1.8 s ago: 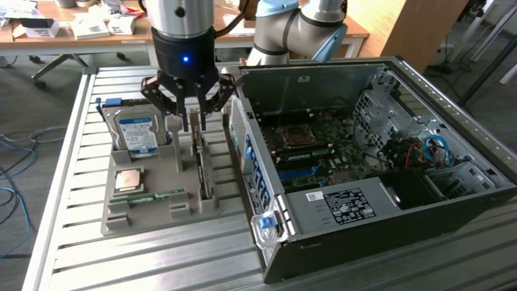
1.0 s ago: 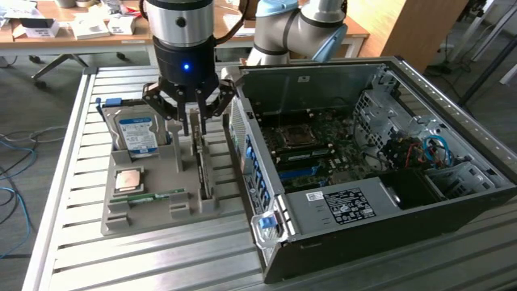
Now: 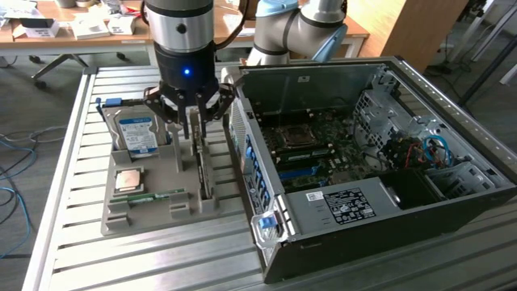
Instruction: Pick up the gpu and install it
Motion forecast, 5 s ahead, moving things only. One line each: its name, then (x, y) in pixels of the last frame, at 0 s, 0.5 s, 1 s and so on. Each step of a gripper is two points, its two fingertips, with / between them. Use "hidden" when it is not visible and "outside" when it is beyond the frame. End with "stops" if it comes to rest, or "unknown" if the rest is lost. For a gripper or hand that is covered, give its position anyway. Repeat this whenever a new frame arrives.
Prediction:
gripper: (204, 134)/(189, 136) (204, 137)/(190, 138) (205, 139)/(190, 140) (205, 140)/(190, 142) (205, 143)/(190, 144) (206, 146)/(191, 147) (206, 146)/(191, 147) (208, 146)/(189, 147) (208, 148)/(189, 150) (208, 151)/(190, 153) (208, 154)/(190, 156)

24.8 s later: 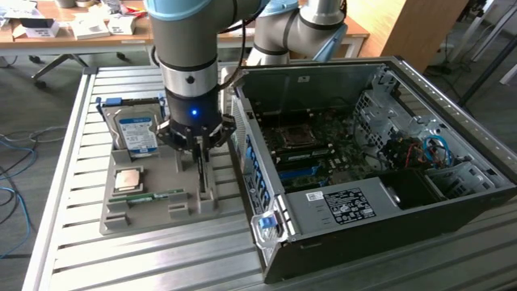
graphics card: (200, 152) (199, 145) (199, 139) (198, 132) (198, 126) (198, 117) (197, 107) (196, 97) (196, 89) stops
gripper: (207, 157)/(198, 158) (206, 151)/(197, 152) (206, 144)/(197, 145) (205, 136)/(196, 137) (205, 128)/(195, 129) (204, 118)/(194, 119) (203, 108)/(193, 109) (202, 97)/(191, 98) (202, 90)/(191, 91) stops

